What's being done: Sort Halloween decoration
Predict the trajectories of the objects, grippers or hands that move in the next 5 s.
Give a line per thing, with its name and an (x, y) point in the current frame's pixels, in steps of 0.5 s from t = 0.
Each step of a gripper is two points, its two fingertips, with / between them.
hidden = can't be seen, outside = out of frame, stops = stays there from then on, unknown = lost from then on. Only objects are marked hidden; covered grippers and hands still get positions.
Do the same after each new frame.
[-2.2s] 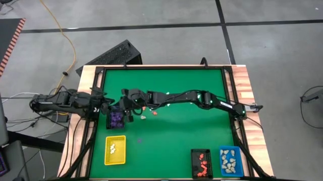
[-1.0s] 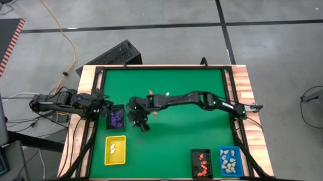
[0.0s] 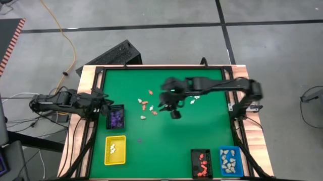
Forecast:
small purple decoration: (140, 141) (140, 141) (140, 141) (140, 141) (140, 141) (140, 141) (139, 140) (136, 138) (127, 131) (122, 114) (117, 109)
robot's left gripper: (114, 102)/(114, 102) (116, 97)/(116, 97) (116, 97)/(116, 97) stops
robot's right gripper: (159, 112)/(158, 107) (157, 124)/(156, 119) (141, 139)/(139, 129) (140, 150)/(137, 140) (140, 148)/(137, 139) (139, 143)/(138, 136) (139, 140)/(139, 139) (136, 139)/(136, 138) (126, 131)/(126, 131) (120, 115)/(120, 115) (117, 110)/(117, 110)

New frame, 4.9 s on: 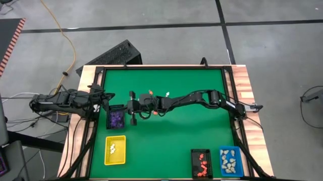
small purple decoration: (117, 109) (116, 108) (115, 106) (114, 104) (114, 103) (114, 105) (114, 104) (114, 106) (114, 107) hidden hidden
robot's left gripper: (115, 95)/(115, 95) (115, 94)/(115, 94) (115, 94)/(115, 94) (115, 95)/(115, 95) (117, 104)/(117, 104) (117, 104)/(117, 104) (116, 103)/(116, 103) (115, 111)/(115, 111) (118, 110)/(118, 110) (120, 108)/(120, 108) (117, 109)/(117, 109)
robot's right gripper: (118, 110)/(118, 110) (114, 109)/(114, 109) (115, 114)/(116, 111) (116, 116)/(116, 109) (115, 110)/(115, 102) (114, 113)/(114, 104) (113, 113)/(113, 105) (115, 116)/(115, 108) stops

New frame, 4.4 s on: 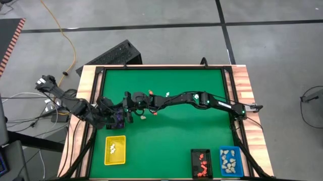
robot's left gripper: (120, 107)/(120, 107) (117, 109)/(117, 109) (119, 111)/(119, 111) (118, 106)/(118, 106) (116, 101)/(116, 101) (116, 101)/(116, 101) (116, 101)/(116, 101) (115, 102)/(115, 102) (106, 113)/(106, 113) (97, 121)/(97, 121) (112, 126)/(112, 126)
robot's right gripper: (115, 115)/(115, 107) (114, 116)/(114, 108) (132, 102)/(133, 95) (136, 102)/(137, 95) (138, 105)/(139, 99) (141, 103)/(141, 101) (140, 100)/(140, 100) (149, 91)/(150, 91) (152, 96)/(152, 93) (144, 99)/(146, 91) (142, 98)/(145, 91)

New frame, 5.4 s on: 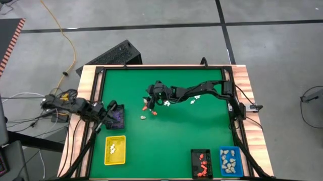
grey miniature skull: (145, 101) (145, 101) (145, 100) (145, 100) (145, 99) (153, 83) hidden hidden hidden hidden hidden
robot's left gripper: (118, 123)/(118, 123) (125, 104)/(125, 104) (115, 86)/(115, 86) (120, 88)/(120, 88) (120, 89)/(120, 89) stops
robot's right gripper: (143, 98)/(146, 91) (142, 98)/(145, 92) (139, 100)/(143, 94) (143, 103)/(147, 97) (145, 101)/(148, 98) (146, 100)/(147, 99) (150, 91)/(151, 89) (153, 90)/(157, 83) (153, 96)/(157, 89) (155, 95)/(158, 91) (156, 94)/(157, 93)

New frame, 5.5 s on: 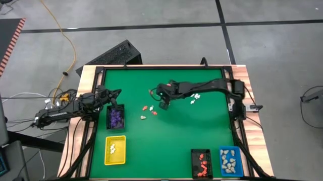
robot's right gripper: (163, 96)/(164, 95) (194, 121)/(196, 119) (223, 143)/(224, 142) (219, 158)/(221, 156) (216, 178)/(218, 171) (218, 176)/(217, 165) (219, 176)/(218, 166) (220, 174)/(219, 166) (219, 171)/(219, 168) (217, 167)/(217, 165) (218, 179)/(219, 175)

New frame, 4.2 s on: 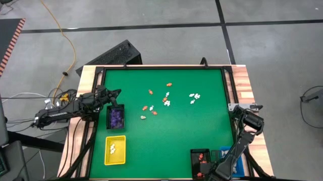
robot's right gripper: (218, 170)/(218, 167) (218, 168)/(218, 168) outside/(220, 177) outside/(220, 175) outside/(221, 175) outside/(219, 175) outside/(219, 176) outside/(220, 176) (221, 179)/(221, 175) (217, 171)/(217, 171) (220, 180)/(219, 175)

